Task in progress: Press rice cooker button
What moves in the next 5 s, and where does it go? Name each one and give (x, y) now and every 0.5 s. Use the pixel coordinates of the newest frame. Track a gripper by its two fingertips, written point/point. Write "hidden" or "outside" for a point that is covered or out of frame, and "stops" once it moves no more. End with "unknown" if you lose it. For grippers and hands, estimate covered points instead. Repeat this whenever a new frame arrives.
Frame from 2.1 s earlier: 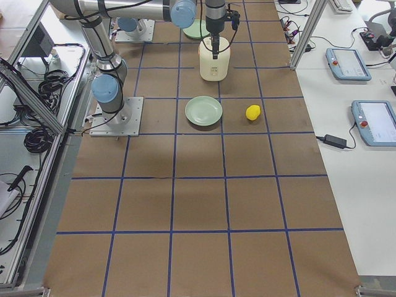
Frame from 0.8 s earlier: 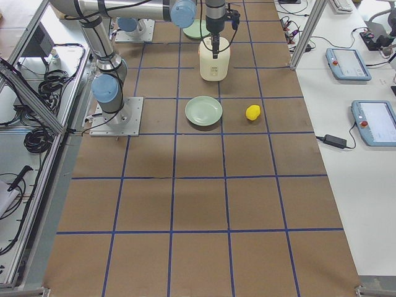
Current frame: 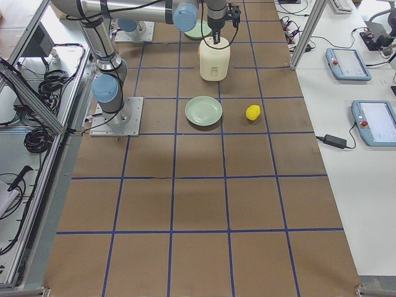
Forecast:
black robot gripper: (216, 43)/(217, 43) (217, 46)/(218, 46) (218, 49)/(220, 48) (218, 50)/(220, 50) (219, 51)/(221, 51) (220, 52)/(222, 52) (221, 53)/(223, 53) stops

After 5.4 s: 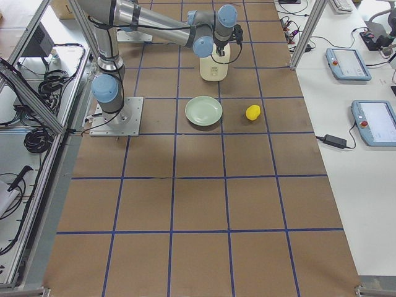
cream rice cooker: (214, 59) (214, 59) (214, 59) (214, 58) (215, 54) (215, 51) stops
black robot gripper: (221, 56)/(223, 56) (221, 57)/(223, 56) (221, 57)/(223, 56) (219, 52)/(221, 52) (216, 43)/(217, 42) (213, 40)/(214, 38) (210, 42)/(211, 39) (209, 45)/(210, 41) (208, 48)/(209, 43) stops

